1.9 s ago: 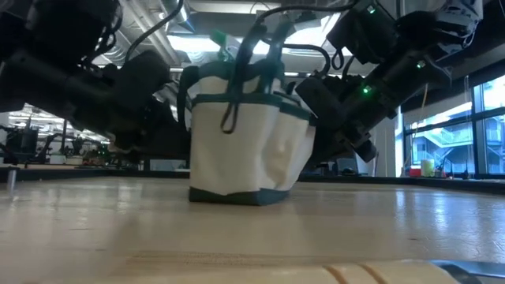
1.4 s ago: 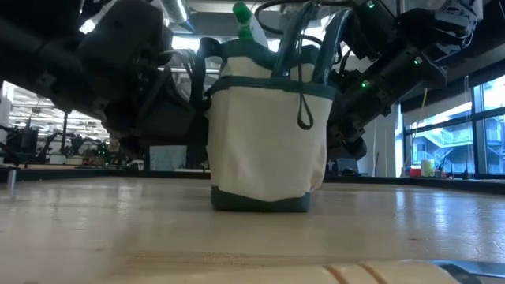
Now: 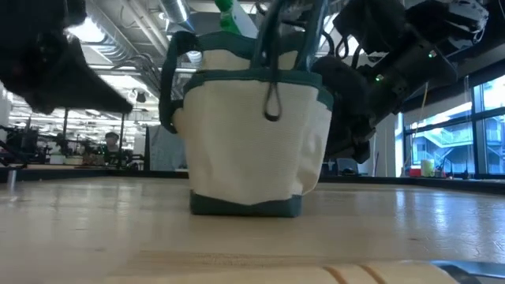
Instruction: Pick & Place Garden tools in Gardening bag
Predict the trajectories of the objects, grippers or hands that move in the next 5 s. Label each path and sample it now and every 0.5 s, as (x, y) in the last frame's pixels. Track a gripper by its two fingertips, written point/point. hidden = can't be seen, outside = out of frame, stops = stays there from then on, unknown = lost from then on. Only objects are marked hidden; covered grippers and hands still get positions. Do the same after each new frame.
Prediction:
cream and green canvas gardening bag: (251, 126) (248, 126) (248, 126) (243, 124) (239, 122) stops
hand rake with wooden handle: (163, 101) (159, 101) (159, 101) (149, 99) (140, 98) stops
robot's left gripper: (131, 111)/(131, 111) (131, 106)/(131, 106) (125, 142)/(125, 142) (124, 143)/(124, 143) (124, 144)/(124, 144) (120, 148)/(120, 148) (111, 139)/(111, 139) stops
robot's right gripper: (291, 164)/(291, 164) (292, 162)/(292, 162) (276, 150)/(276, 150) (264, 132)/(264, 132) (267, 124)/(267, 124) (269, 82)/(269, 82) (286, 2)/(286, 2) outside outside outside outside

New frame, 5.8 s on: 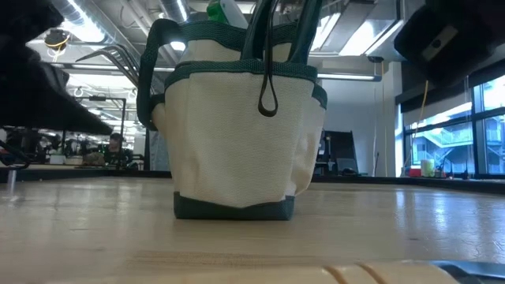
robot's left gripper: (110, 132)/(110, 132) (102, 126)/(102, 126) (121, 115)/(118, 113) (146, 102)/(148, 92) (135, 67)/(139, 54) (149, 77)/(154, 64) (128, 72)/(128, 57) (123, 101)/(123, 88) (130, 121)/(131, 109) (132, 93)/(137, 81) (135, 85)/(139, 78)

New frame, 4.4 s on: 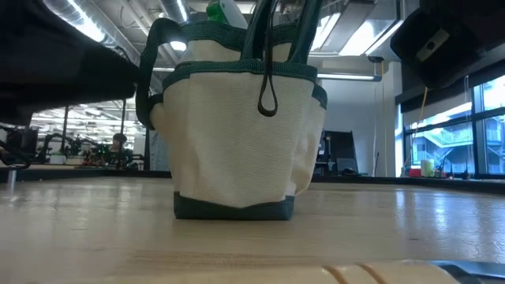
cream and green canvas gardening bag: (239, 122) (239, 122) (239, 122) (239, 122) (239, 122) (239, 122) (239, 123) (238, 123) (231, 124) (224, 126) (224, 126)
robot's left gripper: (133, 89)/(137, 76) (134, 87)/(137, 79) (136, 79)/(142, 73) (132, 99)/(137, 91) (132, 102)/(137, 94) (124, 91)/(128, 81) (125, 78)/(129, 67) (140, 67)/(145, 59) (156, 72)/(163, 69) (150, 50)/(157, 48) (146, 76)/(160, 68)
robot's right gripper: outside outside outside outside outside outside outside outside/(417, 0) outside/(416, 6) stops

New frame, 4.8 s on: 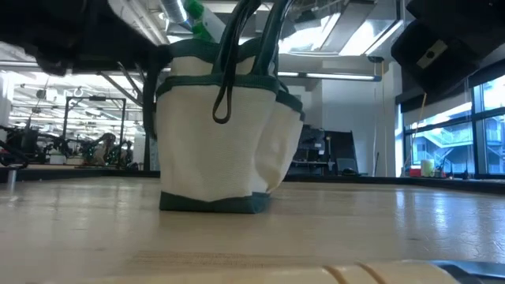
hand rake with wooden handle: (140, 105) (139, 105) (138, 106) (138, 106) (138, 106) (141, 105) (144, 104) (147, 103) (139, 75) (130, 47) (133, 29)
robot's left gripper: (151, 64)/(163, 58) (137, 51)/(150, 39) (81, 36)/(73, 5) (92, 109)/(91, 92) (108, 119)/(114, 103) (126, 112)/(135, 99) (143, 90)/(151, 82) (162, 97)/(165, 94) (161, 39)/(163, 35) outside (140, 36)/(141, 31)
robot's right gripper: outside/(418, 9) outside/(419, 13) outside/(423, 20) outside/(415, 28) outside/(415, 33) outside/(412, 34) outside/(412, 34) outside/(411, 33) outside outside outside

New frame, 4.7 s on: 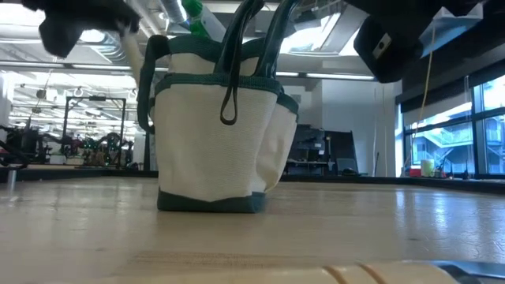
cream and green canvas gardening bag: (221, 125) (221, 125) (221, 124) (223, 124) (224, 124) (226, 124) (234, 125) (232, 125) (231, 125) stops
hand rake with wooden handle: (127, 36) (137, 24) (149, 11) (166, 9) (177, 22) (183, 35) (178, 47) (175, 56) (172, 64) (171, 79) (169, 85)
robot's left gripper: (138, 26)/(139, 20) (146, 15)/(147, 9) outside outside (189, 12)/(190, 6) (192, 19)/(193, 14) (189, 31)/(189, 25) (180, 39)/(181, 33) (180, 52)/(181, 47) (187, 73)/(189, 69) (176, 67)/(180, 63)
robot's right gripper: outside outside/(329, 2) outside/(332, 12) outside/(336, 25) outside/(334, 29) outside/(335, 30) outside/(336, 35) outside/(337, 37) outside/(337, 39) (355, 3)/(338, 47) (357, 11)/(340, 53)

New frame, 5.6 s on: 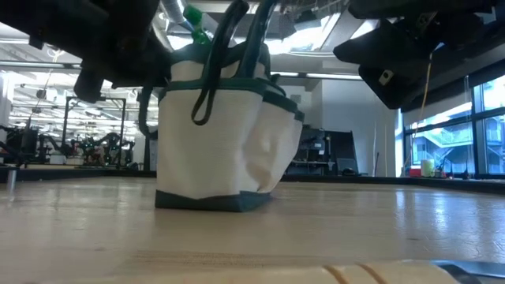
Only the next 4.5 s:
robot's left gripper: (183, 82)/(187, 78) (183, 85)/(192, 77) (173, 87)/(192, 67) (160, 88)/(178, 65) (139, 97)/(151, 74) (113, 52)/(113, 52) (138, 39)/(138, 39) (165, 61)/(165, 61) (178, 63)/(178, 63) (160, 40)/(160, 40)

